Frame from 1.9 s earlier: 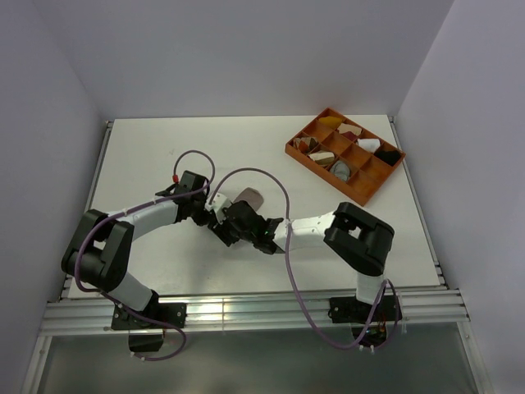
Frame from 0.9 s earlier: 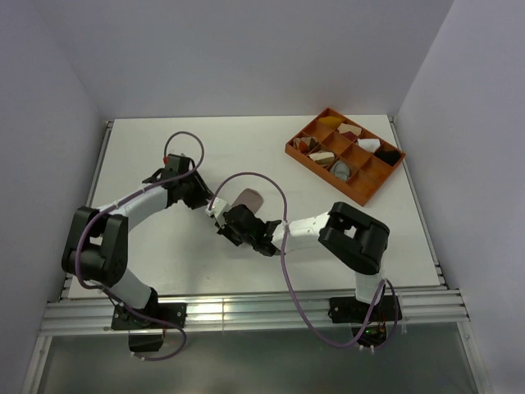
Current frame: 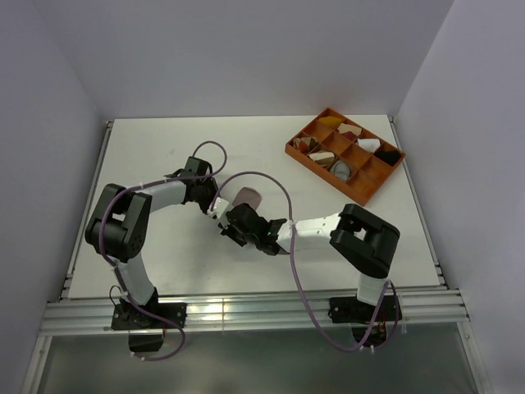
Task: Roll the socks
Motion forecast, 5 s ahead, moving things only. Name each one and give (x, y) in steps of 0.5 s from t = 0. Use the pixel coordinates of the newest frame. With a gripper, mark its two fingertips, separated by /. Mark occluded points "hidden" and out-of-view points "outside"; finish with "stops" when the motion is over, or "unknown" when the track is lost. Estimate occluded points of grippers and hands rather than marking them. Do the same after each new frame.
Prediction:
robot's left gripper: (228, 211)/(228, 211) (226, 210)/(226, 210) (218, 208)/(228, 203) (198, 213)/(209, 202) (206, 234)/(215, 224) (212, 234)/(220, 225) (221, 225)/(222, 225) (223, 222)/(223, 222) stops
robot's right gripper: (231, 231)/(231, 230) (232, 235)/(232, 234) (225, 241)/(225, 241) (224, 240)/(225, 239) (223, 236)/(224, 236) (224, 234)/(224, 234) (225, 234)/(226, 234) (229, 214)/(237, 211) (231, 241)/(241, 231) (224, 242)/(235, 230) (223, 233)/(229, 226)

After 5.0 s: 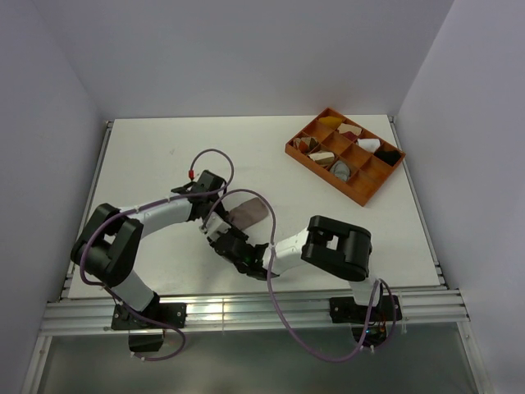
taupe sock: (244, 218) (239, 209) (235, 209) (233, 213) (232, 214) (233, 214) (234, 215) (233, 213) (234, 210) stops
robot's left gripper: (225, 220)/(226, 220) (211, 214)/(222, 207) (209, 209)/(220, 201) (223, 203)/(227, 201) (228, 203)/(229, 203) (229, 203)/(230, 203) (225, 200)/(231, 197) (205, 193)/(220, 183) (205, 229)/(215, 216) (213, 224)/(221, 213) (218, 214)/(218, 214)
robot's right gripper: (223, 232)/(229, 227) (230, 225)/(230, 225) (232, 224)/(232, 224) (231, 228)/(231, 228) (228, 229)/(228, 229) (231, 227)/(231, 227) (232, 227)/(232, 227) (231, 225)/(231, 225) (230, 222)/(230, 222) stops

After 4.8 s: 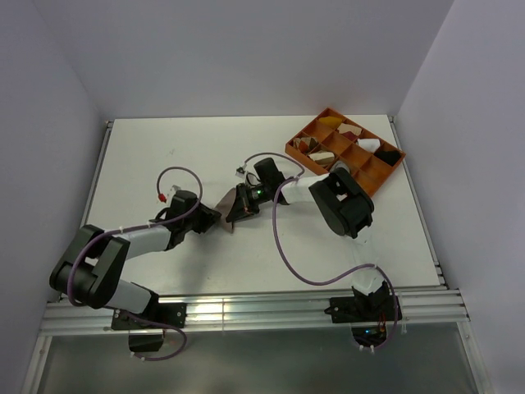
robot's left gripper: (216, 219)/(219, 214) (217, 207)/(217, 207) (217, 211)/(217, 211) (219, 211)/(219, 211) (219, 212)/(219, 212) (209, 215)/(220, 207) (198, 214)/(210, 203) (204, 222)/(213, 212) (208, 221)/(215, 211) (212, 217)/(219, 208) (217, 211)/(217, 211)
robot's right gripper: (228, 220)/(228, 220) (232, 214)/(238, 212) (223, 221)/(235, 208) (214, 233)/(225, 217) (220, 223)/(224, 217) (221, 220)/(221, 220) stops

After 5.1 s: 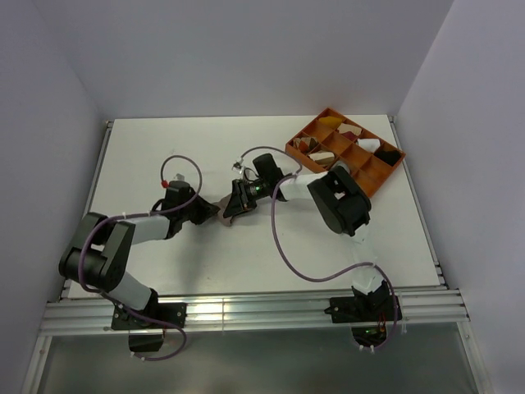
robot's left gripper: (218, 210)/(218, 210) (217, 209)/(217, 208) (217, 209)/(218, 209) (217, 209)/(218, 209) (218, 209)/(218, 208) (202, 212)/(216, 201) (198, 220)/(210, 207) (207, 223)/(217, 212) (210, 219)/(215, 214) stops
robot's right gripper: (225, 216)/(227, 216) (231, 217)/(241, 210) (211, 223)/(222, 210) (214, 224)/(222, 213) (221, 215)/(221, 215) (222, 215)/(222, 215) (222, 215)/(222, 215) (222, 218)/(222, 218) (221, 219)/(221, 219) (226, 215)/(233, 214) (215, 226)/(227, 213)

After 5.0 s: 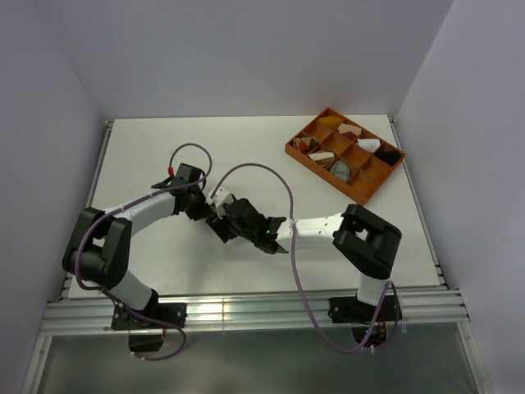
robot's left gripper: (208, 215)/(212, 213) (209, 216)/(213, 214) (210, 216)/(214, 213) (197, 207)/(211, 196) (195, 215)/(205, 204) (203, 219)/(213, 208) (206, 217)/(216, 207) (206, 218)/(216, 206) (208, 213)/(217, 202) (211, 209)/(216, 201) (215, 203)/(215, 203)
robot's right gripper: (214, 227)/(226, 214) (211, 233)/(220, 219) (216, 224)/(216, 224) (218, 218)/(218, 218) (222, 216)/(222, 216) (224, 215)/(224, 215) (225, 215)/(225, 215) stops

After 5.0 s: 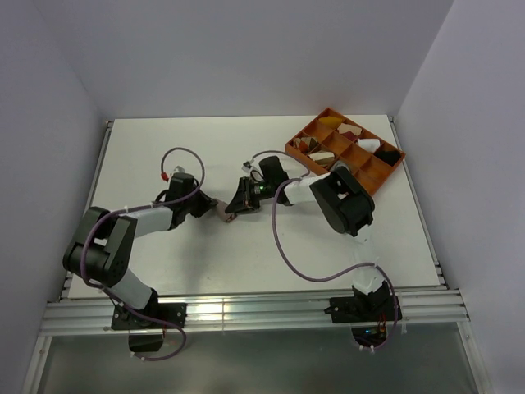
robot's left gripper: (215, 203)/(215, 203) (216, 204)/(216, 204) (216, 206)/(216, 206) (216, 207)/(216, 207) (215, 207)/(216, 206) (210, 208)/(217, 204) (164, 177)/(182, 160) (132, 173)/(154, 154) (132, 180)/(155, 162) stops
robot's right gripper: (227, 211)/(229, 212) (234, 207)/(246, 202) (221, 222)/(234, 206) (220, 229)/(231, 212) (223, 223)/(228, 215) (226, 221)/(226, 221) (242, 220)/(242, 219) (287, 184)/(288, 184) (355, 178)/(357, 178) (364, 184)/(366, 184) (361, 189)/(362, 189)

